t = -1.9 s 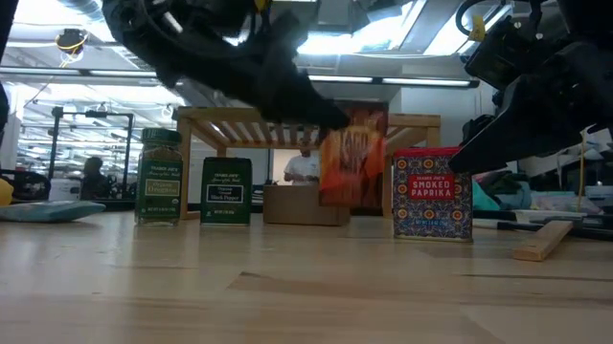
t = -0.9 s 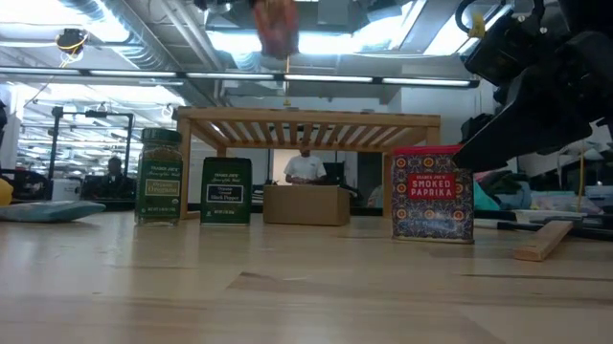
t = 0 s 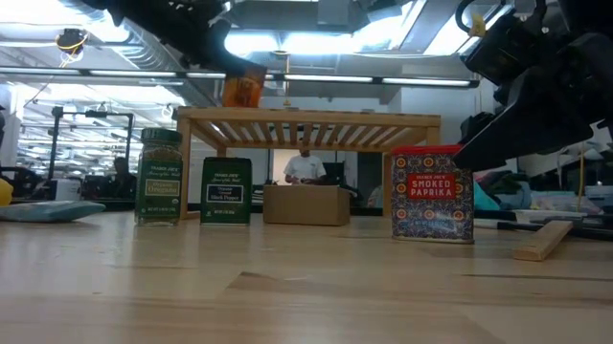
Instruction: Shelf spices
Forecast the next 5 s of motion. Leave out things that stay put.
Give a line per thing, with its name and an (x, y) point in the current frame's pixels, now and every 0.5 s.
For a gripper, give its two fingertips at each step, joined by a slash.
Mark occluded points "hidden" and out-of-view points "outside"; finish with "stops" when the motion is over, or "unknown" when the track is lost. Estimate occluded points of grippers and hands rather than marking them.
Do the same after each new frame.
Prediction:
robot's left gripper: (242, 73)/(242, 73) (244, 90)/(244, 90) (249, 84)/(249, 84) (252, 80)/(252, 80) (254, 75)/(254, 75) (252, 79)/(252, 79) (246, 88)/(247, 88) (245, 87)/(250, 86) (248, 79)/(254, 78) (251, 55)/(257, 52) (207, 47)/(208, 37)

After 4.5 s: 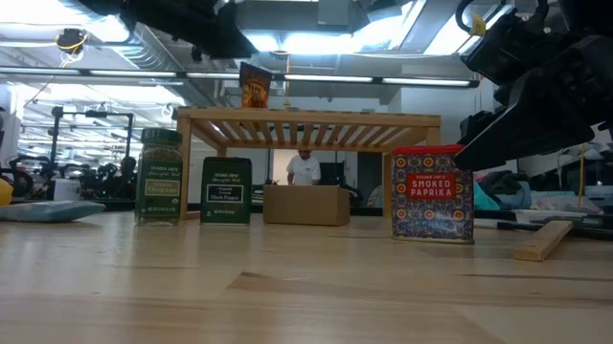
green-lidded oregano jar: (159, 177) (159, 177) (159, 177) (159, 177) (170, 177) (176, 178) (176, 178) (176, 178) (176, 178) (186, 178) (197, 178)
robot's left gripper: (251, 55)/(257, 52) (207, 47)/(208, 37) (151, 76)/(148, 62) (125, 148)/(125, 140) (148, 164)/(148, 159) (153, 171)/(154, 166) (143, 176)/(143, 169) (149, 177)/(151, 171) (150, 198)/(153, 195) (164, 187)/(167, 183) (186, 168)/(194, 159)

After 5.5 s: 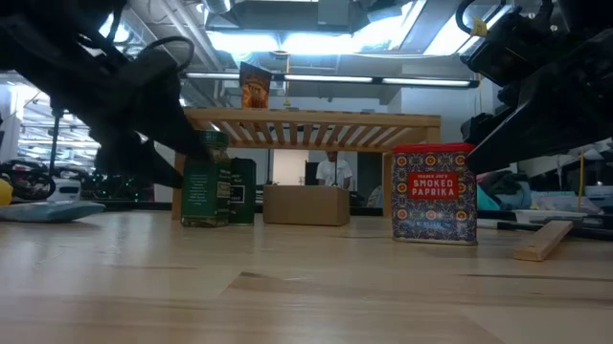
green-lidded oregano jar: (207, 179) (220, 179) (220, 179) (223, 164) (248, 93) (264, 56) (264, 69) (264, 79) (265, 79) stops
robot's left gripper: (187, 183)/(208, 161) (208, 205)/(234, 183) (211, 204)/(241, 188) (224, 204)/(241, 197) (234, 186)/(244, 177) (276, 69)/(285, 58) (275, 94)/(284, 87) (271, 101)/(281, 95) (270, 101)/(284, 92) (278, 85)/(291, 73) (285, 63)/(298, 50)

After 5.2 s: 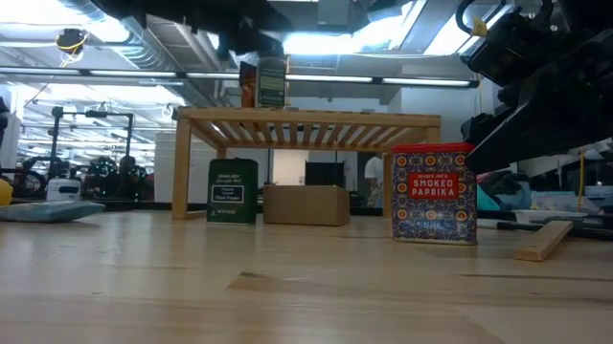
red-lidded smoked paprika tin: (435, 194) (435, 194) (435, 194) (439, 193) (461, 190) (462, 190) (463, 190) (460, 189) (460, 189) (460, 189) (434, 188)
wooden stick: (544, 240) (544, 240) (544, 240) (546, 240) (554, 242) stops
robot's left gripper: (281, 44)/(293, 30) (268, 35)/(275, 16) (200, 107)/(205, 103) (171, 161)/(181, 169) (176, 178)/(185, 180) (177, 181)/(185, 181) (177, 181)/(185, 181) (177, 181)/(185, 181) (174, 187)/(180, 185) (228, 188)/(227, 185) (331, 218)/(342, 226)
robot's right gripper: (467, 150)/(436, 167) (467, 150)/(436, 167) (467, 150)/(436, 167) (467, 150)/(436, 167) outside outside/(578, 206) (572, 169)/(488, 195) outside/(455, 93) (549, 44)/(481, 140) (511, 158)/(481, 211) (459, 179)/(436, 214)

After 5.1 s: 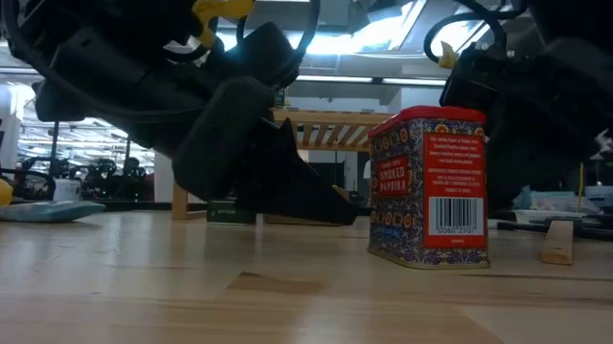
red-lidded smoked paprika tin: (428, 188) (434, 189) (439, 189) (444, 189) (476, 195) (493, 195) (504, 193) stops
robot's left gripper: (340, 213)/(350, 220) (354, 210)/(355, 211) (354, 198)/(354, 198) (425, 217)/(425, 217) (438, 212)/(439, 212) (437, 212)/(438, 212) (422, 220)/(423, 221) (430, 209)/(431, 209) (443, 192)/(444, 193) (459, 181)/(459, 181) (479, 162)/(480, 162)
robot's right gripper: (449, 186)/(431, 214) (420, 181)/(415, 202) (383, 168)/(386, 190) (381, 165)/(384, 188) (350, 126)/(353, 146) (350, 117)/(357, 134) (464, 53)/(459, 63) (501, 120)/(501, 120) (509, 155)/(509, 155) (498, 193)/(498, 193) (474, 204)/(473, 204)

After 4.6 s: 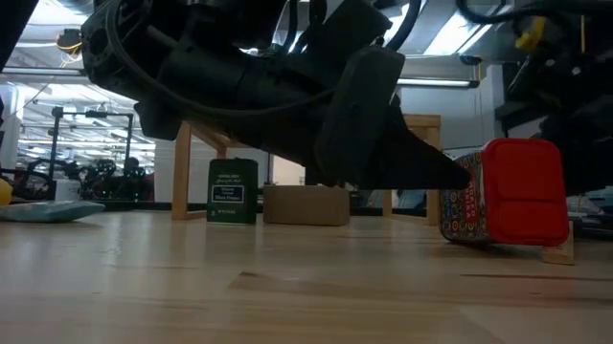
red-lidded smoked paprika tin: (504, 193) (509, 193) (513, 194) (512, 193) (511, 193) (511, 193) (511, 193) (510, 193) (494, 188) (490, 187) (549, 192)
wooden stick: (558, 243) (567, 244) (577, 246) (574, 245) (573, 245) (573, 245) (573, 245) (573, 245) (564, 244) (565, 244) hidden
robot's left gripper: (461, 180)/(462, 181) (486, 154)/(487, 154) (484, 155)/(485, 155) (467, 147)/(467, 147) (449, 150)/(450, 150) (472, 126)/(472, 126) (471, 143)/(472, 143) (470, 151)/(471, 151) (460, 167)/(461, 167) (452, 175)/(452, 175) (448, 191)/(448, 191)
robot's right gripper: (493, 197)/(493, 197) (472, 201)/(472, 201) (463, 184)/(463, 184) (458, 148)/(458, 148) (497, 117)/(496, 118) (523, 126)/(522, 127) (590, 79)/(588, 81) (574, 134)/(572, 134) (536, 127)/(534, 128) (480, 117)/(480, 117) (467, 131)/(467, 131)

